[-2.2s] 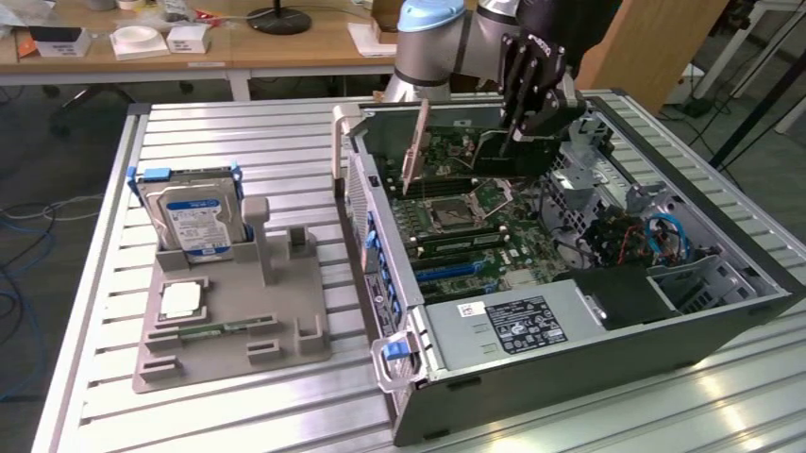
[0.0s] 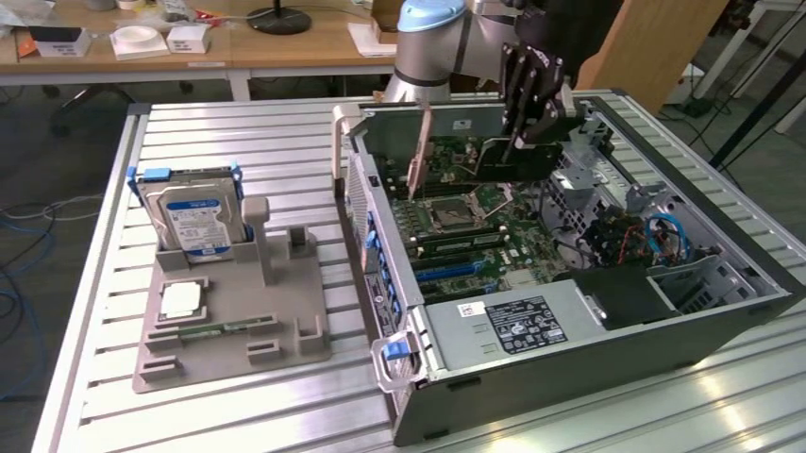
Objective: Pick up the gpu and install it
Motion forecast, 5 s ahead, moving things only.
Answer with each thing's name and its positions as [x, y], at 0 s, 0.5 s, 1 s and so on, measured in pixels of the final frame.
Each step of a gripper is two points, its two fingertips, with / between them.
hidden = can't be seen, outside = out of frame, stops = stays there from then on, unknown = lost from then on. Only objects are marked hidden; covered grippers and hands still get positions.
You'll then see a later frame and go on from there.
graphics card with black heatsink: [485, 157] [483, 164] [481, 171] [479, 177] [478, 183] [476, 189] [475, 195] [475, 198] [473, 202] [472, 206] [471, 213]
gripper: [505, 151]/[510, 160] [503, 158]/[508, 168] [501, 165]/[506, 175] [499, 171]/[504, 181] [497, 177]/[502, 187] [495, 182]/[500, 192] [493, 187]/[498, 197] [492, 191]/[497, 201] [491, 194]/[496, 204] [489, 199]/[494, 209] [487, 205]/[492, 215]

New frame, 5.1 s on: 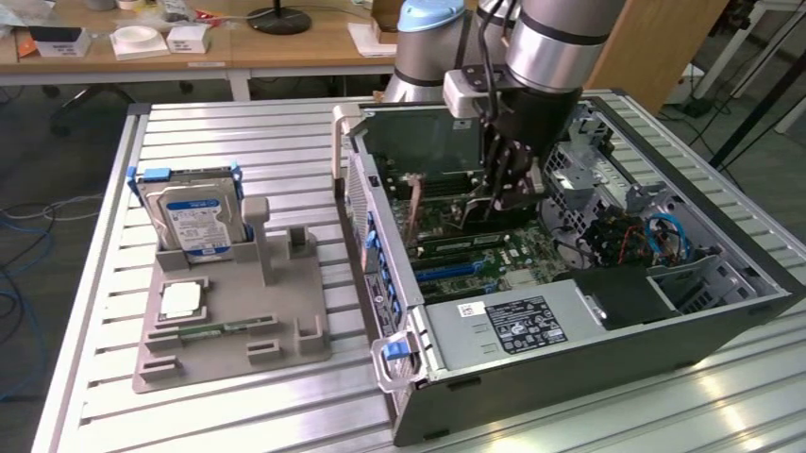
graphics card with black heatsink: [471, 214] [472, 217] [472, 221] [471, 226] [468, 231] [466, 236] [463, 241] [460, 245] stops
gripper: [487, 206]/[492, 216] [486, 213]/[490, 223] [485, 216]/[490, 226] [484, 219]/[489, 229] [482, 224]/[486, 234] [479, 230]/[483, 240] [473, 236]/[477, 246] [469, 239]/[473, 249] stops

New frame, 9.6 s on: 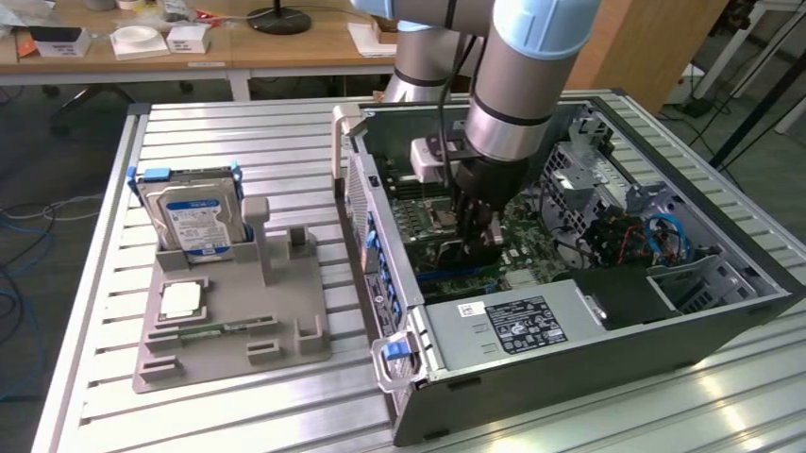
gripper: [460, 248]/[464, 258] [459, 249]/[463, 259] [459, 249]/[463, 259] [459, 250]/[462, 260] [458, 251]/[462, 261] [458, 251]/[462, 261] [457, 251]/[461, 261] [457, 247]/[463, 265] [456, 239]/[466, 267] [458, 230]/[469, 258] [459, 228]/[471, 256]

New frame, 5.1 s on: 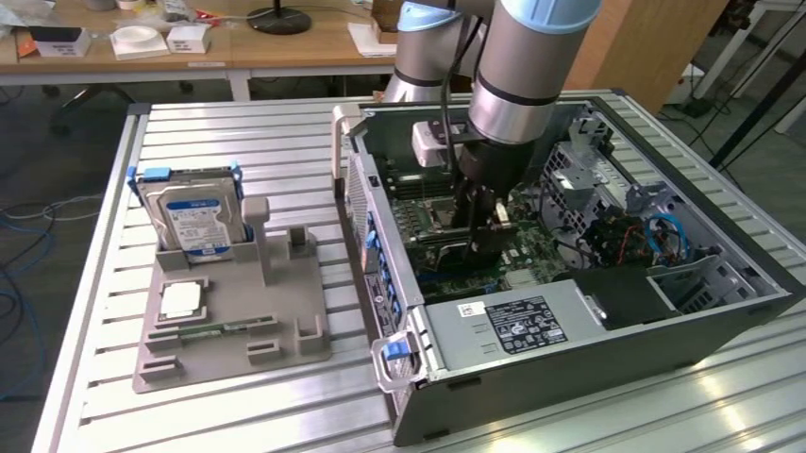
gripper: [459, 228]/[471, 256] [460, 233]/[468, 252] [462, 238]/[466, 248] [464, 242]/[464, 243] [464, 242]/[464, 243] [464, 243]/[464, 243] [464, 243]/[464, 243] [463, 246]/[463, 246] [463, 245]/[463, 245] [463, 239]/[463, 239] [456, 237]/[456, 237]

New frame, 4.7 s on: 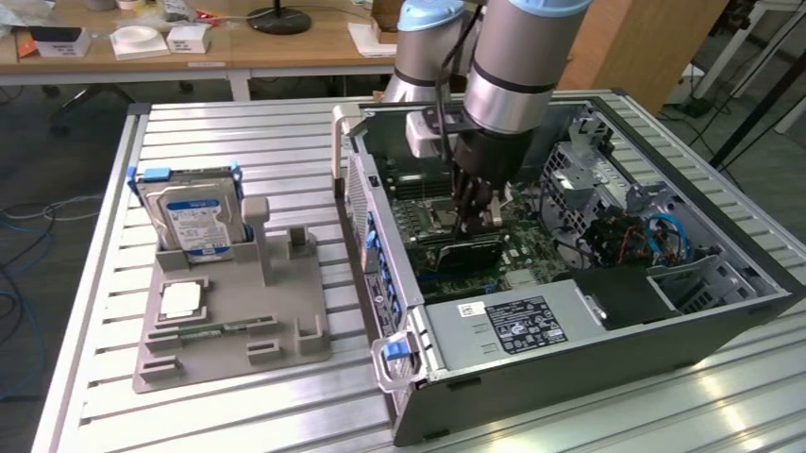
gripper: [461, 237]/[461, 237] [451, 237]/[452, 237] [445, 235]/[445, 235] [437, 234]/[437, 234] [428, 235]/[428, 235] [417, 236]/[417, 237] [411, 237]/[411, 237] [404, 237]/[404, 237] stops

